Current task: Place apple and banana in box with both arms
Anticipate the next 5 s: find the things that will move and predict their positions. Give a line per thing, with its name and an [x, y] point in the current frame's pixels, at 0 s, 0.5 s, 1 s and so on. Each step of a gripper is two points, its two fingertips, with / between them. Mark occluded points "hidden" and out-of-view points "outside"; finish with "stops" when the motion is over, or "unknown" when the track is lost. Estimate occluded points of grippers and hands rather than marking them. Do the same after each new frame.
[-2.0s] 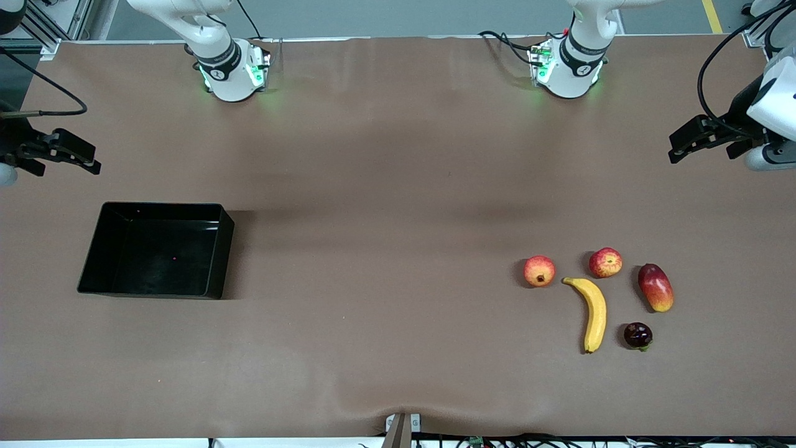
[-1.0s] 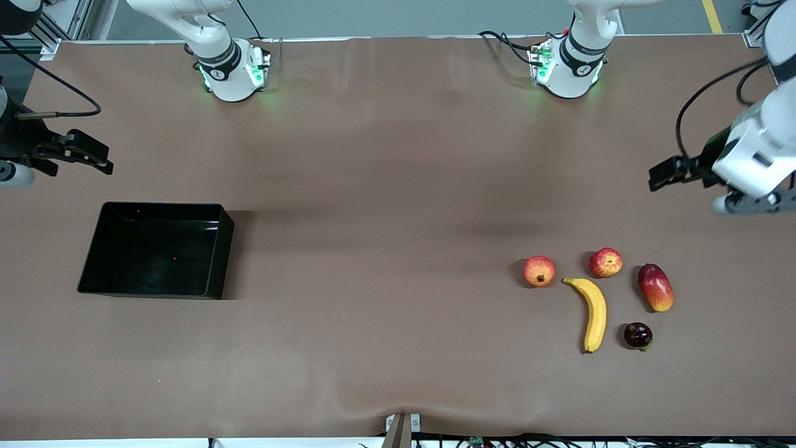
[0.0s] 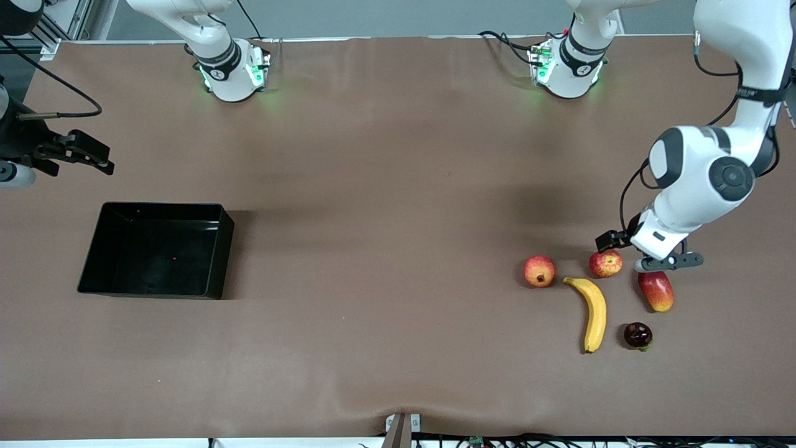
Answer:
black box: [157, 250] [157, 250] [157, 250] [157, 250] [157, 250] [157, 250] [159, 250] [158, 237] [219, 232] [301, 223] [365, 218]
red apple: [606, 263] [606, 263] [606, 263] [607, 265] [614, 264] [625, 255] [633, 253] [638, 253] [644, 253] [645, 253] [633, 248]
robot's left gripper: [601, 251]/[635, 247] [592, 261]/[625, 258] [593, 264]/[623, 261] [593, 266]/[617, 265] [601, 268]/[626, 268] [612, 255]/[639, 256] [620, 253]/[649, 253] [626, 253]/[655, 254] [632, 253]/[662, 254] [633, 253]/[663, 255] [623, 250]/[653, 250]
robot's right gripper: [59, 171]/[110, 170] [67, 173]/[116, 172] [92, 201]/[134, 202] [73, 231]/[111, 229] [75, 249]/[110, 244] [86, 257]/[116, 252] [101, 258]/[105, 258] [95, 258]/[97, 257] [138, 261]/[139, 260] [231, 247]/[232, 247] [333, 222]/[335, 222]

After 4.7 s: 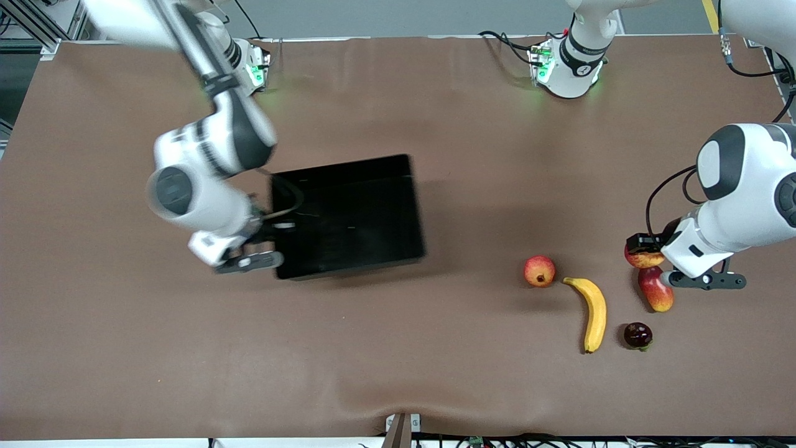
black box: [347, 218] [380, 217] [413, 217] [433, 218] stops
red apple: [644, 251] [624, 246] [604, 240] [573, 225] [524, 207] [494, 202] hidden hidden hidden hidden hidden
robot's left gripper: [631, 252]/[661, 253] [620, 249]/[649, 249] [599, 245]/[628, 245] [562, 226]/[591, 223] [507, 207]/[534, 202] [467, 195]/[493, 192] [450, 193]/[474, 193] [450, 200]/[474, 200] [455, 207]/[478, 205] [454, 209]/[477, 206] [447, 215]/[479, 209]
robot's right gripper: [280, 239]/[282, 238] [351, 219]/[352, 219] [366, 221]/[367, 221] [369, 221]/[375, 221] [345, 224]/[375, 226] [296, 246]/[331, 241] [230, 276]/[265, 269] [152, 283]/[190, 281] [119, 249]/[160, 249] [85, 193]/[130, 194] [65, 164]/[113, 166]

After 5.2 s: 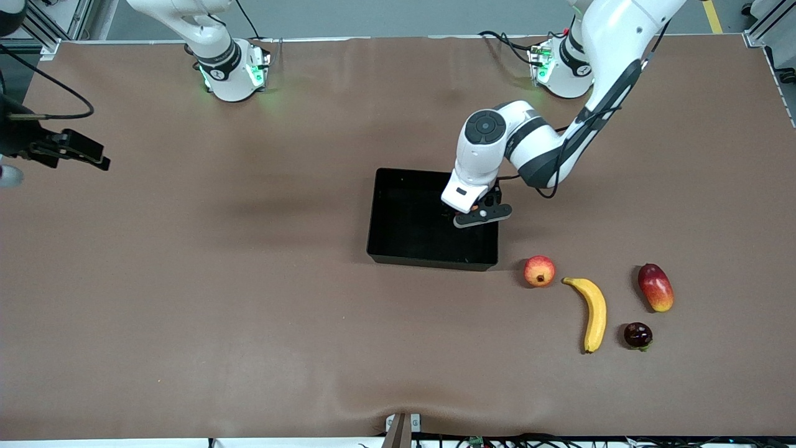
yellow banana: [592, 312] [592, 312] [592, 312] [592, 312] [592, 312] [592, 314] [583, 307] [568, 292] [535, 273] [496, 256] [467, 244]
robot's left gripper: [450, 217]/[482, 210] [485, 235]/[521, 224] [567, 260]/[603, 249] [579, 285]/[611, 274] [574, 300]/[603, 290] [583, 302]/[597, 298] [596, 307]/[611, 304] [584, 285]/[601, 283] [535, 261]/[552, 261] [497, 245]/[513, 246] [468, 232]/[484, 232]
robot's right gripper: [57, 163]/[104, 165] [30, 160]/[79, 164] [31, 160]/[81, 164] [27, 160]/[78, 164] [29, 161]/[79, 165] [33, 164]/[83, 167] [42, 164]/[92, 166] stops

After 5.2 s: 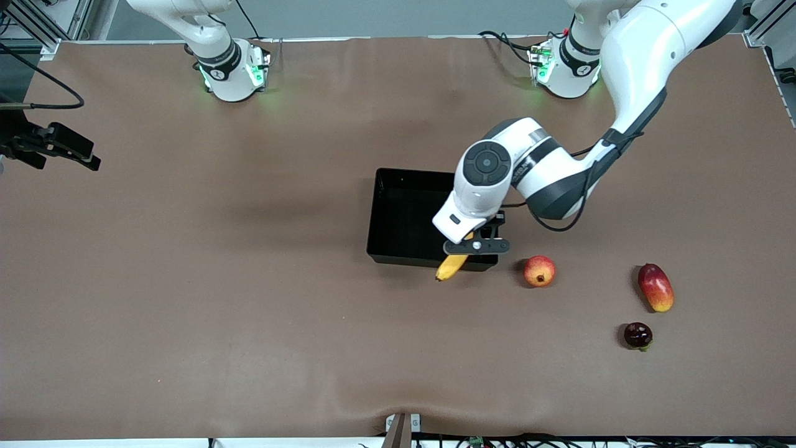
yellow banana: [459, 240] [435, 226] [422, 219] [414, 224] stops
robot's left gripper: [460, 230]/[476, 229] [435, 213]/[450, 212] [423, 205]/[437, 203] [415, 213]/[428, 212] [408, 217]/[432, 214] [429, 235]/[464, 226] [499, 240]/[541, 228] [564, 226]/[612, 216] [607, 187]/[663, 182] [626, 165]/[682, 162] [655, 148]/[711, 145]

